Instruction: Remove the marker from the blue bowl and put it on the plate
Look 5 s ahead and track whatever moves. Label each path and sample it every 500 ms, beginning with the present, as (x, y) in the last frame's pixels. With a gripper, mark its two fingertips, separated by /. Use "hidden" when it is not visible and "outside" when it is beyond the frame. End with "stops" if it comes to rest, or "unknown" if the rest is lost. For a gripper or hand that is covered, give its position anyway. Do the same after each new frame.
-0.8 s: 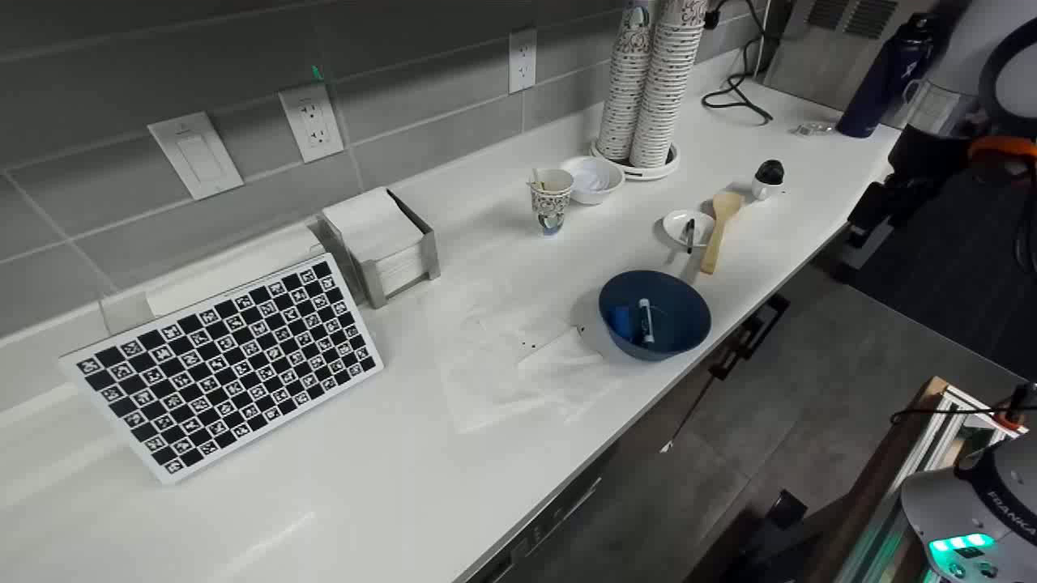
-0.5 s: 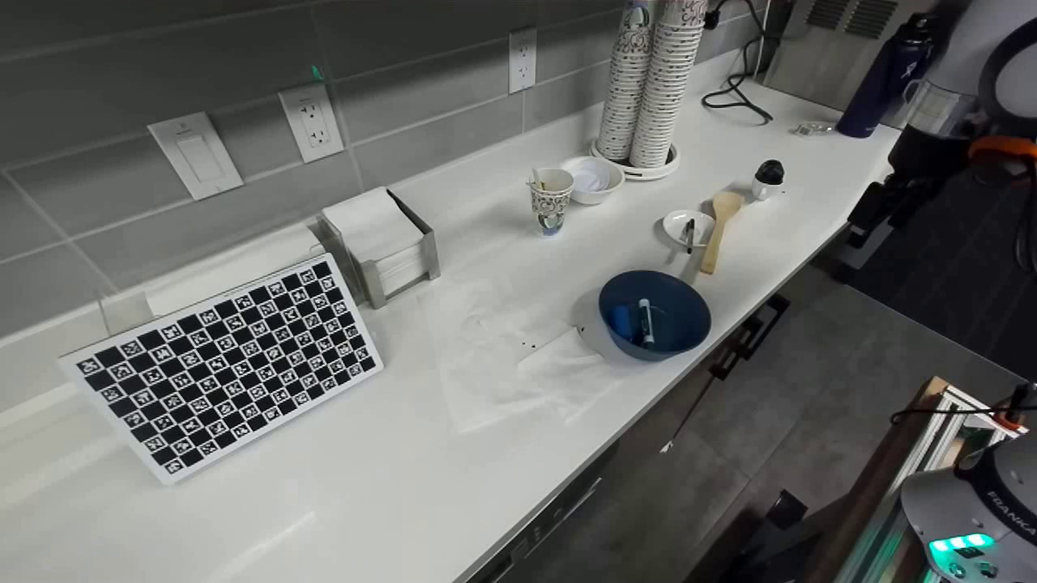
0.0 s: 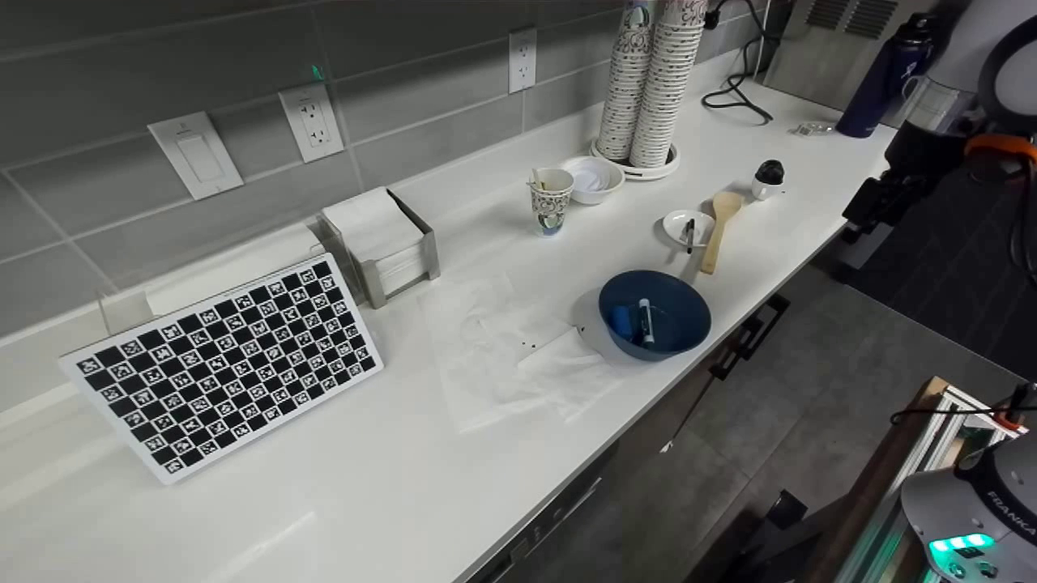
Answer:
gripper: (887, 222)/(848, 238) (834, 166)/(801, 171) (780, 144)/(756, 151) (783, 146)/(756, 153) (787, 230)/(743, 246) (776, 249)/(729, 261) (712, 265)/(659, 257) (705, 291)/(650, 281) (702, 296)/(648, 286) (683, 312)/(639, 302) (656, 325)/(640, 322)

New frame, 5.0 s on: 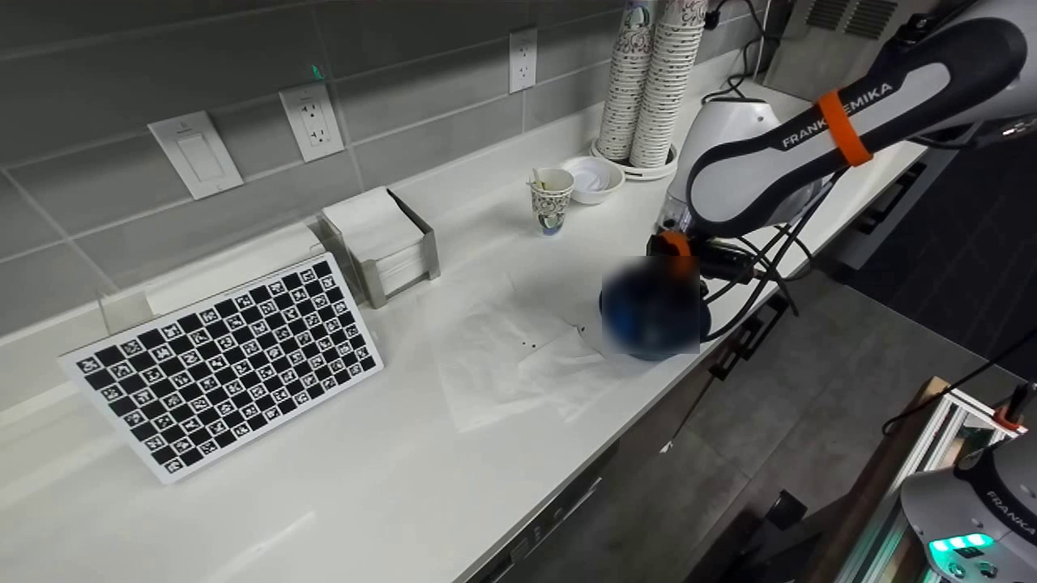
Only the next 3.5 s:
white marker with green cap: (646, 322) (650, 305) (654, 287) (670, 261) (689, 233) (702, 212) (697, 221) (692, 231)
gripper: (656, 325)/(640, 322) (644, 326)/(634, 323) (656, 282)/(645, 279) (703, 227)/(693, 222) (716, 223)/(707, 218) (705, 210)/(697, 206) (688, 222)/(679, 219) (701, 220)/(679, 212)

